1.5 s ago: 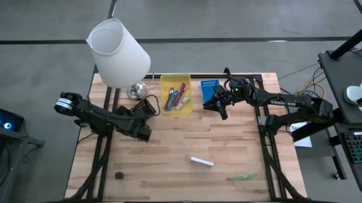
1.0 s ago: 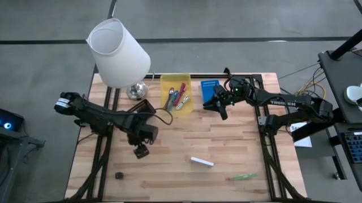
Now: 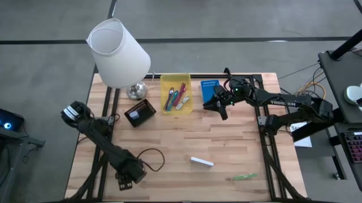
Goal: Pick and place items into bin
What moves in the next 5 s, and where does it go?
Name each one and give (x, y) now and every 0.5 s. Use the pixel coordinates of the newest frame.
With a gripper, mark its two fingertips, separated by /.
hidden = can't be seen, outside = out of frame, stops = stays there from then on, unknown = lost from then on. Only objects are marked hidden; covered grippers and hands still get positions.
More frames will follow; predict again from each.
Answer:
robot's left gripper: (123, 171)/(124, 181) (121, 169)/(122, 179) (120, 169)/(120, 179) (119, 170)/(119, 178) (124, 171)/(125, 176) (148, 143)/(150, 147) (149, 116)/(152, 119) (144, 108)/(148, 110) (141, 106)/(150, 112) (173, 105)/(176, 111) (174, 103)/(174, 104)

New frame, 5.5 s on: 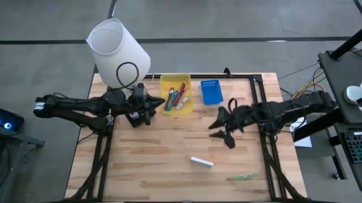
flat white box: (202, 162) (202, 162) (202, 162) (202, 160) hidden (214, 92) stops
robot's right gripper: (209, 135)/(208, 129) (204, 162)/(204, 154) (202, 165)/(203, 157) (203, 165)/(205, 158) (204, 152)/(204, 151) (213, 97)/(214, 97) (213, 88)/(214, 88) (209, 92)/(213, 90) (217, 131)/(217, 125) (237, 173)/(235, 165) (236, 184)/(235, 175)

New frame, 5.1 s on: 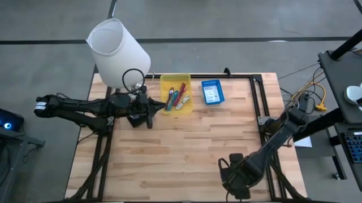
thin green-edged pack: hidden hidden hidden (212, 100) (212, 89) (211, 89) (213, 91) stops
robot's left gripper: (166, 104)/(166, 104) (166, 105)/(166, 105) (166, 105)/(166, 105) (166, 105)/(166, 105) (166, 105)/(166, 105) (166, 105)/(166, 105) (166, 105)/(166, 105) (154, 103)/(154, 103) (142, 112)/(142, 112) (129, 110)/(129, 110) (141, 118)/(141, 118)
robot's right gripper: (236, 184)/(235, 175) (239, 181)/(238, 176) (224, 154)/(224, 154) (211, 97)/(212, 97) (214, 85)/(214, 85) (211, 85)/(212, 85) (211, 85)/(215, 85) (202, 97)/(202, 94) (225, 116)/(225, 116) (234, 112)/(234, 112) (230, 117)/(230, 117)

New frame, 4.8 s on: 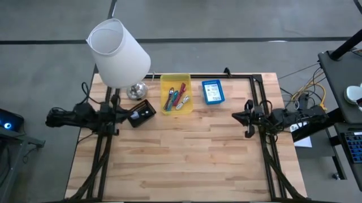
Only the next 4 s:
robot's left gripper: (137, 114)/(137, 114) (144, 118)/(144, 118) stops

